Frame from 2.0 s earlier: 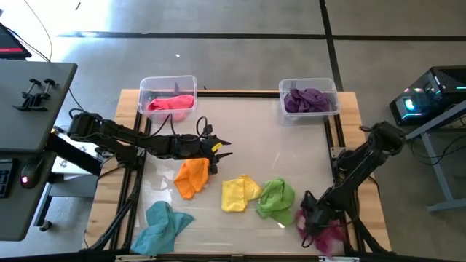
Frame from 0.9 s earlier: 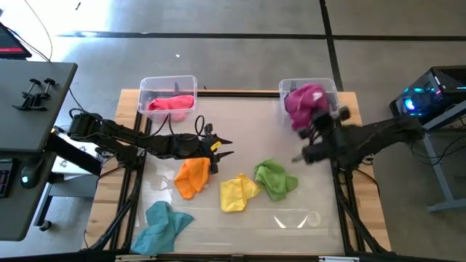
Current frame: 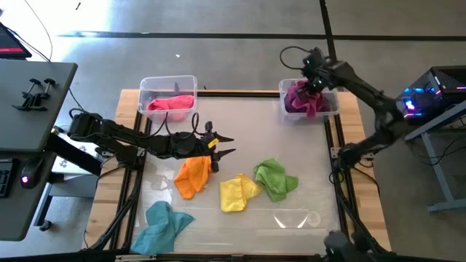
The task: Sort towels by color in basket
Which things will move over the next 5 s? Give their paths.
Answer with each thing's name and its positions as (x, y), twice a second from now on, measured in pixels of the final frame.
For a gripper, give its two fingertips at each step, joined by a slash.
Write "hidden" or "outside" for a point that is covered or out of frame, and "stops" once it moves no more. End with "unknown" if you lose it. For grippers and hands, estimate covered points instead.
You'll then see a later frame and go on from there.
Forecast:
orange towel: (194, 173) (194, 173) (194, 173) (194, 173) (194, 173) (194, 173) (194, 172) (195, 129) (183, 92) (169, 81) (176, 88)
robot's left gripper: (234, 141)/(236, 149) (234, 141)/(236, 149) (234, 141)/(236, 149) (234, 142)/(236, 150) (218, 148)/(220, 156) (198, 163)/(200, 171) (199, 162)/(202, 167) (197, 143)/(197, 143) (164, 72)/(164, 72) (173, 84)/(173, 84) (177, 82)/(177, 82)
robot's right gripper: (309, 90)/(309, 90) (309, 98)/(314, 95) (305, 98)/(311, 96) (306, 102)/(311, 99) (304, 92)/(310, 88) (268, 148)/(270, 142) (263, 159)/(265, 154) (257, 163)/(259, 157) stops

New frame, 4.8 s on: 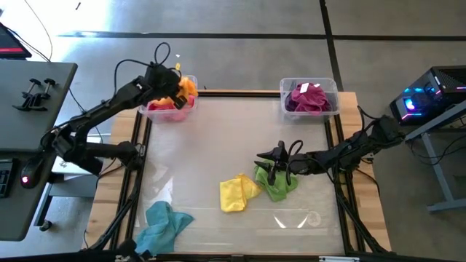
orange towel: (177, 89) (174, 87) (177, 91) (176, 96) (177, 97) stops
yellow towel: (239, 193) (239, 193) (239, 193) (239, 193) (239, 193) (239, 193) (239, 193) (239, 193) (235, 185) (230, 159) (232, 163)
robot's left gripper: (181, 87)/(181, 87) (172, 79)/(172, 79) (176, 83)/(177, 84) (171, 81)/(177, 86) (179, 93)/(180, 94) (171, 84)/(177, 89) (206, 113)/(209, 120) (214, 137)/(216, 146) (221, 155)/(222, 164) (230, 158)/(230, 166) (236, 159)/(237, 165)
robot's right gripper: (255, 162)/(257, 156) (255, 161)/(257, 156) (255, 161)/(257, 156) (255, 161)/(257, 156) (255, 161)/(258, 156) (255, 161)/(258, 156) (256, 169)/(257, 162) (248, 192)/(245, 185) (244, 182)/(244, 182) (236, 158)/(236, 158) (235, 165)/(235, 164)

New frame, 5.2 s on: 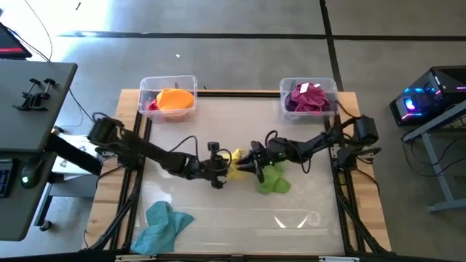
yellow towel: (233, 164) (199, 112) (184, 90) (183, 97) (182, 98) (180, 98) stops
robot's left gripper: (233, 161)/(233, 162) (193, 103)/(193, 104) (175, 86)/(175, 86) (179, 93)/(181, 95) (168, 84)/(174, 89) (180, 94)/(182, 95) (179, 90)/(180, 91) (195, 88)/(196, 89) (186, 90)/(186, 90) (185, 96)/(185, 96) (185, 90)/(185, 90)
robot's right gripper: (237, 169)/(237, 165) (242, 171)/(242, 165) (241, 174)/(242, 167) (242, 174)/(242, 168) (242, 174)/(242, 168) (242, 174)/(243, 168) (242, 174)/(243, 168) (242, 174)/(243, 168) (242, 174)/(243, 168) (242, 175)/(243, 168) (253, 167)/(255, 161)

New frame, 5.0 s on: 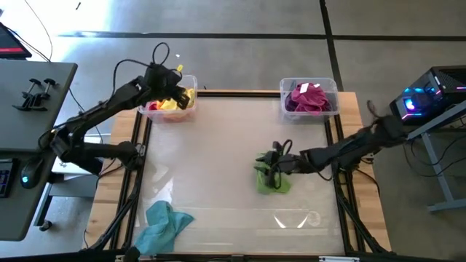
green towel: (272, 175) (270, 173) (251, 169) (244, 169) (243, 170) (241, 172) (221, 146) (180, 90) (157, 67) (166, 88) (172, 100)
robot's left gripper: (185, 90)/(185, 90) (217, 129)/(217, 129) (231, 166)/(231, 166) (244, 175)/(243, 180) (244, 165)/(243, 176) (243, 172)/(242, 178) (233, 152)/(233, 154) (164, 78)/(167, 79) (168, 73)/(170, 74) (171, 91)/(173, 92) (169, 93)/(175, 96)
robot's right gripper: (253, 167)/(255, 161) (264, 178)/(264, 173) (245, 172)/(245, 170) (240, 169)/(240, 169) (240, 174)/(240, 173) (240, 176)/(240, 175) (250, 172)/(251, 165) stops

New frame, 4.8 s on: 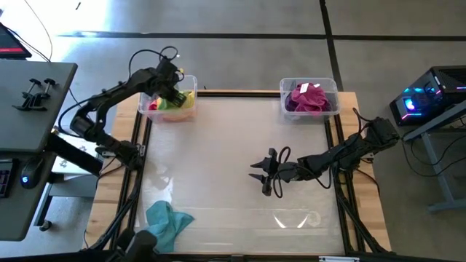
teal towel: (161, 229) (161, 229) (161, 229) (161, 229) (161, 229) (161, 229) (161, 229) (161, 228) (164, 224) (191, 204) (209, 175)
robot's left gripper: (172, 95)/(174, 97) (159, 92)/(167, 96) (163, 99)/(166, 101) (173, 100)/(173, 100) (167, 88)/(170, 89) (200, 137)/(201, 141) (188, 195)/(189, 197) (168, 239)/(170, 241) (172, 230)/(173, 231) (192, 211)/(192, 211) (201, 178)/(201, 178)
robot's right gripper: (249, 174)/(251, 167) (249, 174)/(251, 167) (249, 174)/(251, 167) (250, 174)/(252, 167) (250, 174)/(252, 167) (249, 172)/(251, 164) (247, 169)/(248, 161) (245, 161)/(245, 154) (244, 160)/(245, 153) (245, 166)/(246, 159) (246, 170)/(247, 163)

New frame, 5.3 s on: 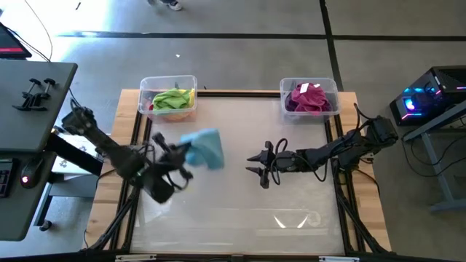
teal towel: (203, 148) (191, 118) (179, 87) (177, 89) (176, 91) (175, 92) (174, 93) (173, 94) (172, 95) stops
robot's left gripper: (193, 140)/(193, 140) (159, 82)/(159, 82) (166, 69)/(166, 69) (162, 77)/(163, 78) (151, 80)/(157, 83) (167, 74)/(171, 76) (170, 95)/(170, 95) (163, 84)/(163, 84) (188, 90)/(188, 90) (181, 98)/(181, 98) (180, 91)/(180, 91)

